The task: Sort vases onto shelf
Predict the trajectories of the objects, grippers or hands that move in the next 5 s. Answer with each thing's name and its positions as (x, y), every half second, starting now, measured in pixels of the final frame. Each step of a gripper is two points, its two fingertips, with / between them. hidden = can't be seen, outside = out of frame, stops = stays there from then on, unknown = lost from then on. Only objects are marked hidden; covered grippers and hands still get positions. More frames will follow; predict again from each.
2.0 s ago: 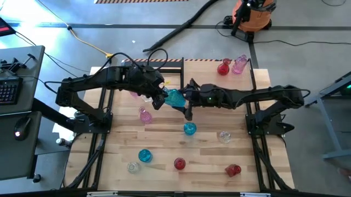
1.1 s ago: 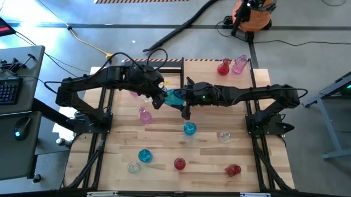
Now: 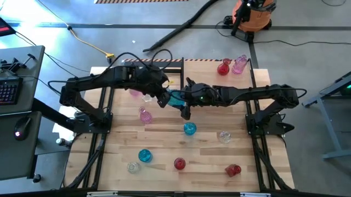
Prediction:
large teal glass vase: (176, 98) (177, 99) (177, 99) (183, 84) (193, 68) (201, 58) (213, 51) (219, 49) (218, 50) (217, 50) (204, 49)
robot's left gripper: (170, 93)/(171, 95) (170, 94)/(172, 97) (167, 90)/(169, 92) (160, 82)/(162, 85) (152, 78)/(153, 81) (141, 76)/(142, 81) (138, 73)/(139, 77) (137, 69)/(139, 73) (136, 65)/(138, 69) stops
robot's right gripper: (172, 105)/(175, 95) (173, 105)/(176, 95) (175, 106)/(177, 96) (179, 93)/(184, 84) (189, 73)/(197, 66) (196, 63)/(204, 58) (206, 56)/(215, 51) (223, 51)/(232, 46) (228, 54)/(237, 50) (211, 55)/(219, 49) (197, 56)/(206, 51)

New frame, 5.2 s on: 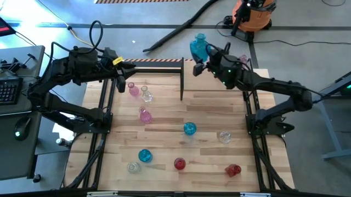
large teal glass vase: (200, 49) (204, 47) (209, 54) (215, 61) (210, 65) (201, 68) (193, 67) stops
robot's right gripper: (194, 53)/(203, 48) (198, 50)/(207, 45) (211, 57)/(219, 53) (210, 66)/(218, 61) (203, 69)/(211, 65) (195, 72)/(202, 67) (186, 72)/(194, 67) (189, 68)/(197, 64) (186, 68)/(195, 64) stops

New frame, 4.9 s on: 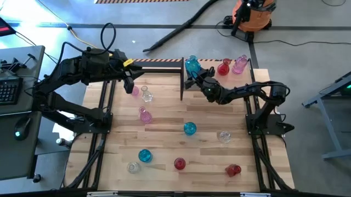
robot's right gripper: (186, 70)/(195, 66) (186, 71)/(195, 67) (186, 73)/(196, 68) (187, 70)/(198, 65) (191, 67)/(202, 61) (195, 64)/(204, 58) (198, 77)/(205, 71) (200, 78)/(204, 74) (198, 76)/(202, 74) (195, 75)/(199, 73) (189, 73)/(193, 71)

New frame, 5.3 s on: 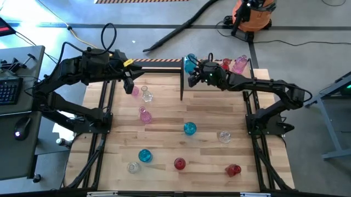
robot's left gripper: (142, 67)/(144, 71) (142, 68)/(144, 72) (138, 76)/(140, 80) (139, 90)/(140, 94) (139, 98)/(140, 103) (141, 99)/(142, 103) (141, 99)/(142, 103) stops
robot's right gripper: (188, 71)/(193, 69) (189, 63)/(194, 60) (189, 68)/(194, 64) (201, 88)/(206, 84) (215, 108)/(220, 104) (219, 120)/(224, 116) (223, 127)/(229, 124) (232, 128)/(238, 125) (229, 135)/(234, 132) stops

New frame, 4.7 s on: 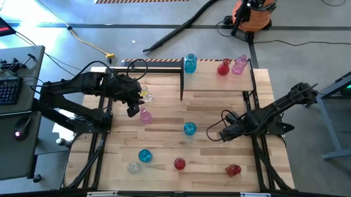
small clear glass vase: (224, 137) (224, 137) hidden hidden hidden (224, 137) (224, 138) (222, 135) (218, 127) (215, 113) (215, 95)
robot's left gripper: (143, 98)/(144, 102) (143, 98)/(144, 102) (143, 98)/(144, 102) (143, 98)/(144, 102) (143, 98)/(144, 102) (143, 98)/(144, 102) (143, 98)/(144, 102) (143, 98)/(144, 102) (143, 98)/(144, 102) (142, 92)/(144, 96) (141, 86)/(142, 90)
robot's right gripper: (228, 134)/(233, 131) (227, 133)/(232, 131) (227, 134)/(233, 131) (227, 136)/(233, 133) (227, 136)/(229, 135) (227, 136)/(227, 136) (226, 138)/(226, 138) (225, 133)/(225, 133) (221, 123)/(221, 123) (220, 110)/(220, 110) (219, 91)/(219, 91)

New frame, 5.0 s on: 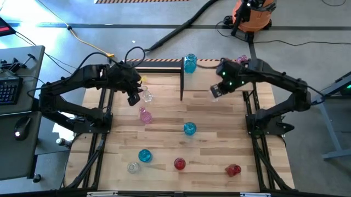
small clear glass vase: (215, 95) (213, 80) (209, 71) stops
robot's right gripper: (219, 91)/(219, 91) (216, 75)/(216, 75) (212, 66)/(212, 66) (212, 65)/(212, 65) (210, 66)/(210, 66) (210, 66)/(210, 66) (210, 66)/(210, 66) (209, 65)/(211, 63) (210, 64)/(212, 62) (210, 67)/(212, 65) (209, 63)/(210, 61)

